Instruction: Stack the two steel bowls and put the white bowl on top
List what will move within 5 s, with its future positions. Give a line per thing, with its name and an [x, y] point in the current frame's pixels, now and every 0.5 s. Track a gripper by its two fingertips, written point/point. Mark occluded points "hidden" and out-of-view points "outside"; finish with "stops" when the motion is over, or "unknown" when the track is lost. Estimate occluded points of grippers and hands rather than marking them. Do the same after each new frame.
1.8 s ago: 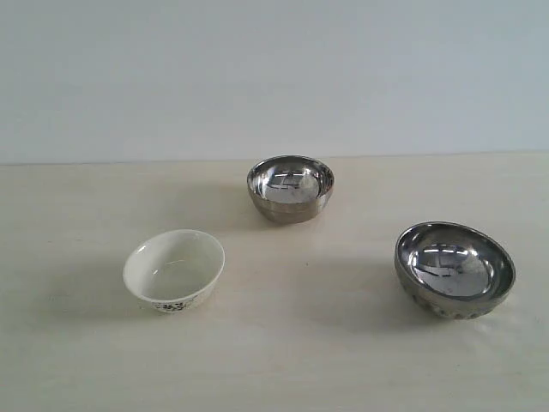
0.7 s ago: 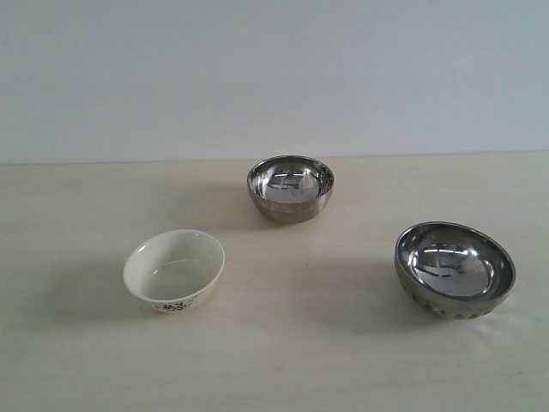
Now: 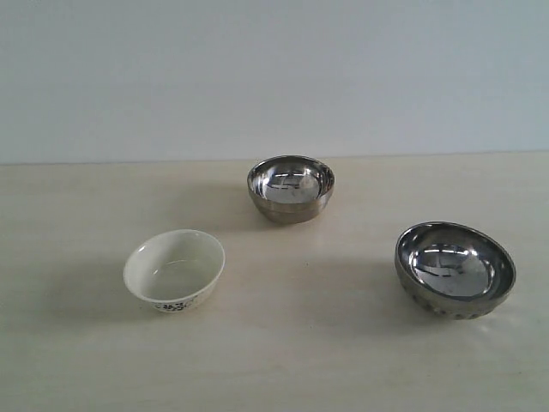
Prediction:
smooth steel bowl: [291, 189] [291, 189] [291, 189] [288, 191] [289, 176] [309, 155] [310, 237] [304, 278] [299, 276] [293, 266] [290, 264]
robot's right gripper: outside [398, 138]/[398, 138] [304, 150]/[335, 154] [317, 190]/[346, 194] [314, 196]/[315, 196] [342, 139]/[343, 139] [369, 247]/[370, 247] [342, 285]/[344, 285] [336, 271]/[338, 271] [330, 272]/[332, 272] [317, 273]/[342, 277]

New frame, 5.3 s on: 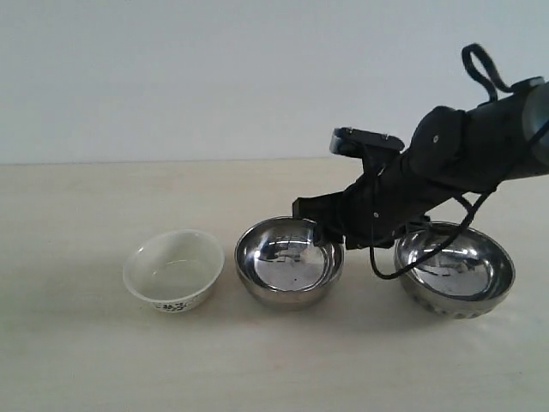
dimpled steel bowl: [455, 270] [455, 270] [455, 270] [455, 270] [449, 270] [416, 244] [353, 179] [299, 214] [288, 234] [286, 246] [287, 257]
robot's right gripper: [313, 248]/[343, 251] [425, 193]/[460, 196] [485, 228]/[522, 232] [479, 257]/[514, 261] [492, 276]/[493, 276] [489, 242]/[489, 242] [399, 178]/[400, 178] [339, 212]/[339, 212] [335, 231]/[335, 231] [330, 234]/[330, 234] [315, 238]/[345, 239]

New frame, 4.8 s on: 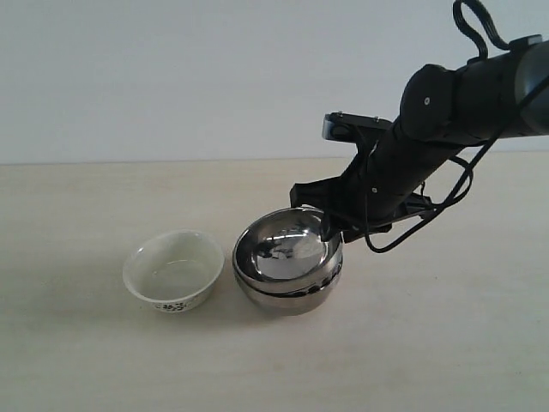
smooth steel bowl: [288, 268] [287, 277] [289, 280] [289, 281] [288, 282] [287, 282] [285, 283] [286, 283] [289, 286] stops
dimpled steel bowl: [287, 256] [286, 259] [288, 264] [288, 265] [284, 262] [280, 259] [282, 265] [285, 268] [288, 270] [289, 272] [289, 275]
robot's right gripper: [319, 238]/[341, 239] [325, 247]/[340, 247] [333, 250]/[336, 250] [327, 254]/[343, 254] [333, 255]/[335, 255] [328, 251]/[330, 251] [325, 250]/[333, 252] [326, 252]/[341, 254] [331, 238]/[346, 238] [339, 245]/[339, 245] [339, 253]/[339, 253]

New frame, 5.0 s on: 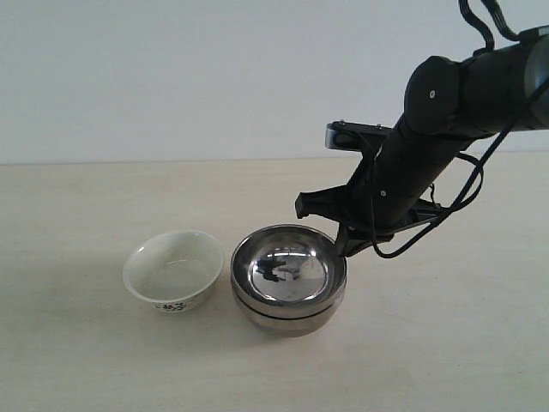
white ceramic bowl: [174, 270] [174, 270] [174, 270] [174, 270] [174, 270] [177, 270] [189, 271] [184, 264] [194, 220] [229, 186] [268, 196]
robot's right gripper: [339, 253]/[339, 253] [306, 194]/[306, 194] [178, 222]/[207, 198] [163, 280]/[188, 253] [133, 315]/[157, 285] [144, 334]/[166, 304] [158, 311]/[159, 310] [150, 285]/[150, 284] [156, 237]/[157, 237] [188, 199]/[188, 198] [211, 195]/[211, 195]

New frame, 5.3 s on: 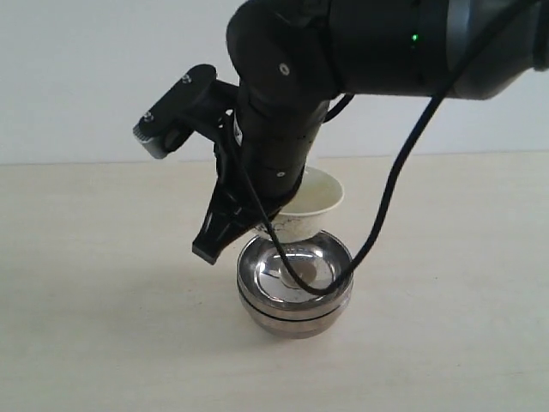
white ceramic bowl: [292, 203] [291, 225] [290, 248] [288, 265] [285, 273] stops
robot's right gripper: [247, 218]/[248, 217] [253, 256]/[253, 255] [257, 291]/[258, 290] [249, 302]/[269, 270] [245, 250]/[268, 220] [260, 235]/[274, 219] [299, 218]/[299, 218] [348, 219]/[348, 219] [399, 212]/[400, 212] [403, 214]/[403, 214] [503, 234]/[503, 234]

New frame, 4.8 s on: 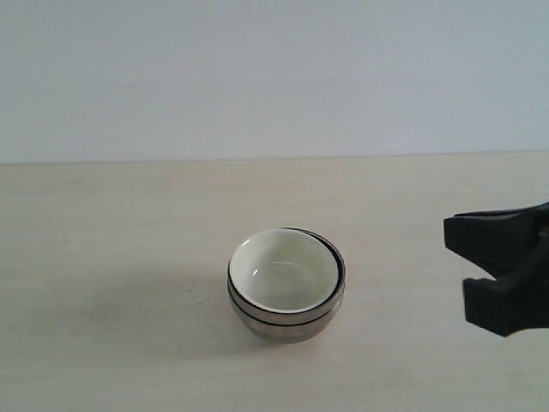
robot's right gripper: [450, 230]/[451, 230] outside outside outside outside outside stops

